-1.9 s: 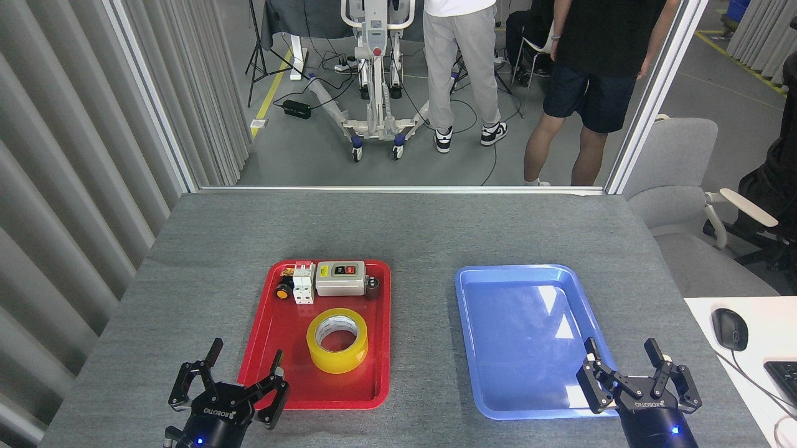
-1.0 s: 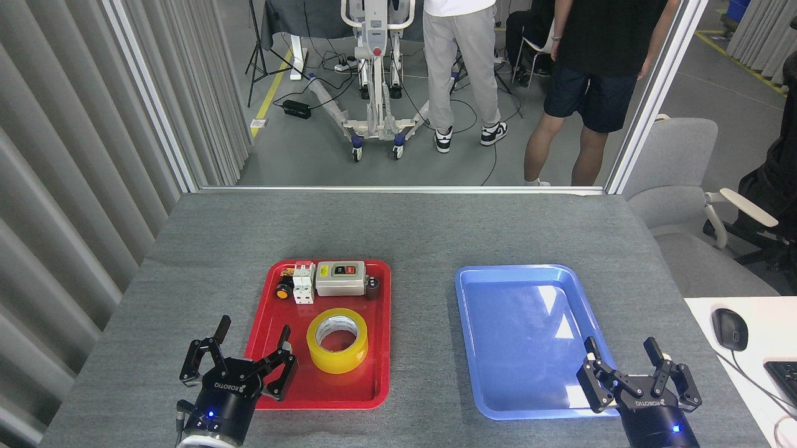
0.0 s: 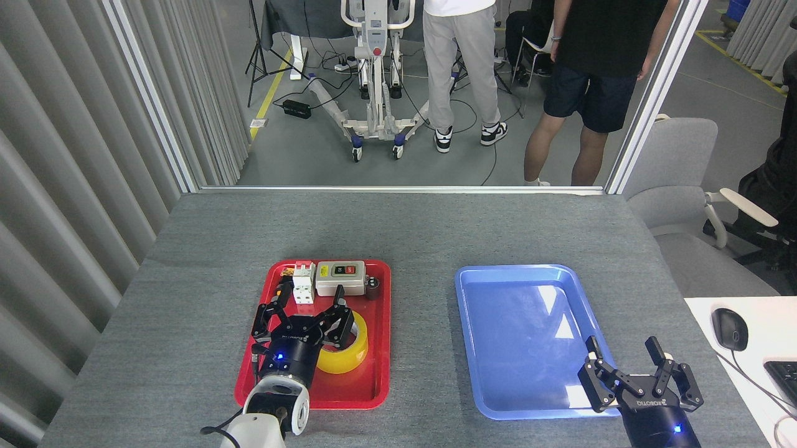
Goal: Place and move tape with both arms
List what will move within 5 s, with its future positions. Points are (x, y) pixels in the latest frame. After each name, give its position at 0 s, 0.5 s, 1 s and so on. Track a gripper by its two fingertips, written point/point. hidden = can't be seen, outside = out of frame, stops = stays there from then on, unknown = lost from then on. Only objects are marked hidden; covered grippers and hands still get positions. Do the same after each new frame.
robot's left gripper: (289, 281)/(338, 283) (283, 272)/(332, 272) (296, 288)/(342, 290) (278, 302)/(324, 303) (291, 321)/(336, 320) (294, 330)/(338, 328) (296, 330)/(336, 328) (301, 327)/(328, 326) (293, 325)/(319, 325) (300, 325)/(321, 328) (305, 326)/(321, 328)

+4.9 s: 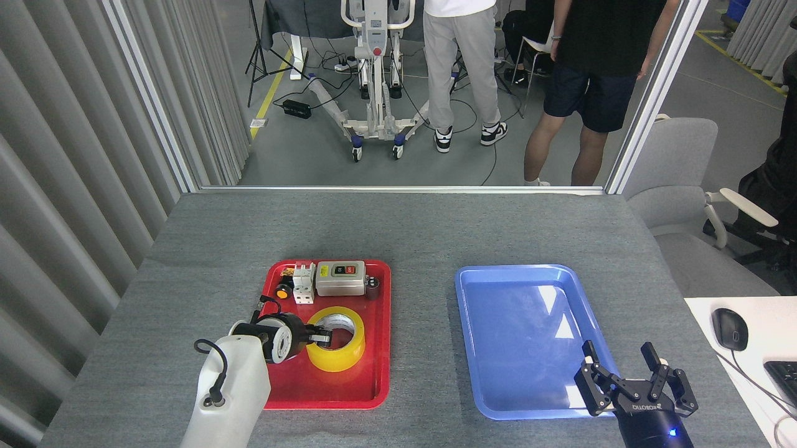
yellow tape roll: (335, 339) (336, 337) (331, 315) (327, 283) (336, 351) (366, 374) (387, 387) (388, 383) (382, 381) stops
robot's left gripper: (304, 326)/(322, 328) (308, 325)/(319, 327) (305, 310)/(310, 310) (313, 280)/(313, 280) (326, 341)/(326, 341) (355, 375)/(355, 375) (390, 380)/(390, 380) (386, 378)/(386, 378) (382, 377)/(382, 377) stops
robot's right gripper: (643, 344)/(588, 343) (643, 344)/(588, 344) (642, 344)/(588, 343) (643, 341)/(588, 341) (613, 323)/(563, 334) (512, 383)/(496, 421) (463, 434)/outside (458, 412)/outside (411, 386)/(396, 438) (370, 390)/(358, 427) (365, 397)/(359, 413)

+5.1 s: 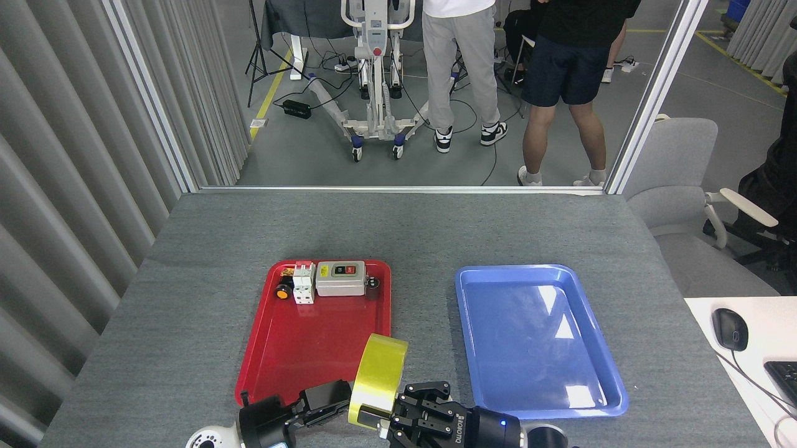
yellow tape roll: (377, 382) (382, 381) (408, 363) (465, 347) (561, 350) (560, 332) (548, 332) (545, 338) stops
robot's left gripper: (375, 379)/(375, 379) (370, 379)/(370, 369) (353, 363)/(355, 349) (287, 316)/(301, 306) (226, 292)/(270, 289) (224, 321)/(282, 319) (261, 326)/(315, 328) (259, 325)/(314, 333) (252, 329)/(307, 339) stops
robot's right gripper: (364, 399)/(360, 411) (368, 398)/(363, 410) (370, 399)/(365, 411) (451, 329)/(444, 333) (539, 344)/(530, 343) (543, 323)/(533, 321) (531, 325)/(519, 322) (531, 335)/(512, 329) (542, 337)/(508, 328) (575, 292)/(535, 285) (629, 307)/(574, 308)

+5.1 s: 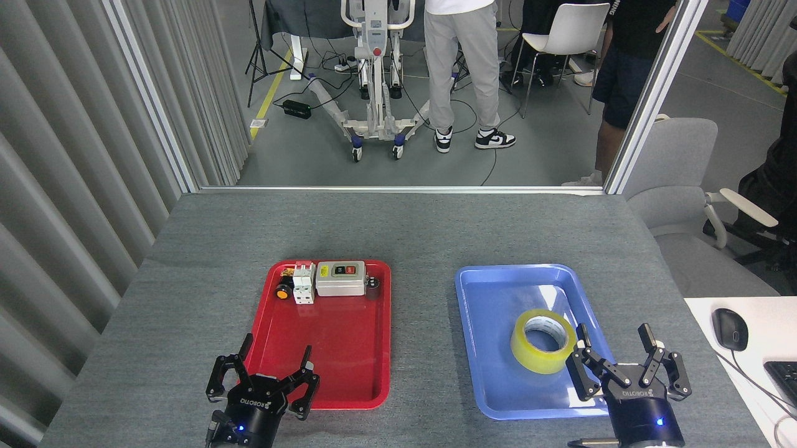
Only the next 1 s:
robot's right gripper: (639, 321)/(582, 322) (637, 354)/(580, 352) (644, 364)/(586, 359)

